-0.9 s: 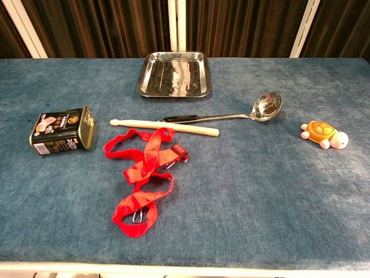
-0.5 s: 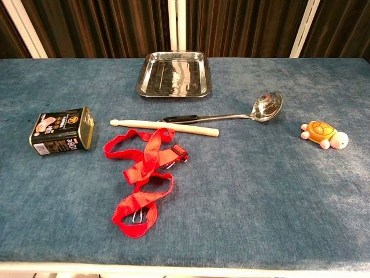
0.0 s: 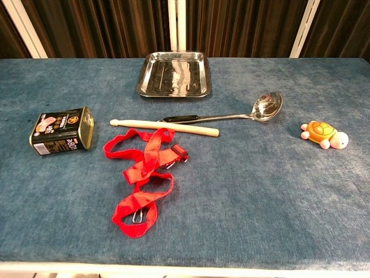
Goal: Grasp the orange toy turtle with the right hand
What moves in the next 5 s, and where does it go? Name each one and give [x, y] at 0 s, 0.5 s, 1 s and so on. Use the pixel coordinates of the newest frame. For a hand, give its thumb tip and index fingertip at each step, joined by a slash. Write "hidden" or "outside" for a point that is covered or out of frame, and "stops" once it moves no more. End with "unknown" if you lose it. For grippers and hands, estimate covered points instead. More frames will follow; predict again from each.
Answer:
orange toy turtle: [324, 135] [324, 135] [324, 135] [321, 134] [320, 133] [321, 147] [320, 147] [321, 148] [322, 149] [321, 145] [320, 141]
right robot hand: outside outside [332, 142]/[318, 109] [322, 139]/[308, 118] [320, 136]/[308, 121] [324, 152]/[305, 137] [321, 152]/[309, 136] [323, 154]/[310, 126] [329, 156]/[309, 122] [325, 148]/[311, 133] [323, 142]/[312, 129]

